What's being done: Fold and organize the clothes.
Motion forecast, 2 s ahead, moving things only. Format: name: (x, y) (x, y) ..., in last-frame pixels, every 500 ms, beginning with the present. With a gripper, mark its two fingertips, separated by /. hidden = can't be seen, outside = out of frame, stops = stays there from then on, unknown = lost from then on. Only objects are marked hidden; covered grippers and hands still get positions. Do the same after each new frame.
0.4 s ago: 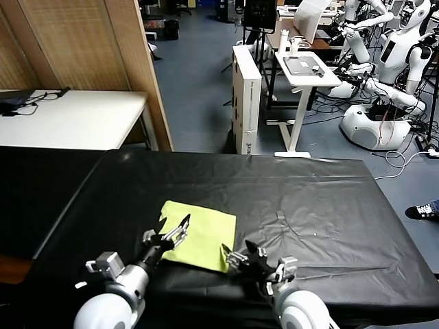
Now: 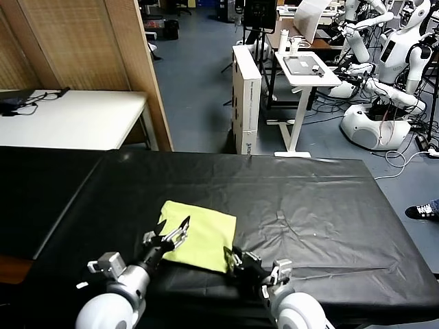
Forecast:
lime green shirt: (193, 234) (212, 237) (227, 239) stops
robot's left gripper: (166, 222)/(190, 218) (163, 221)/(187, 217) (155, 215)/(180, 212) (139, 213)/(167, 213) (123, 228)/(152, 229)
robot's right gripper: (234, 244)/(225, 246) (253, 243)/(251, 243) (277, 238)/(265, 241) (298, 219)/(272, 229) (326, 217)/(295, 225)

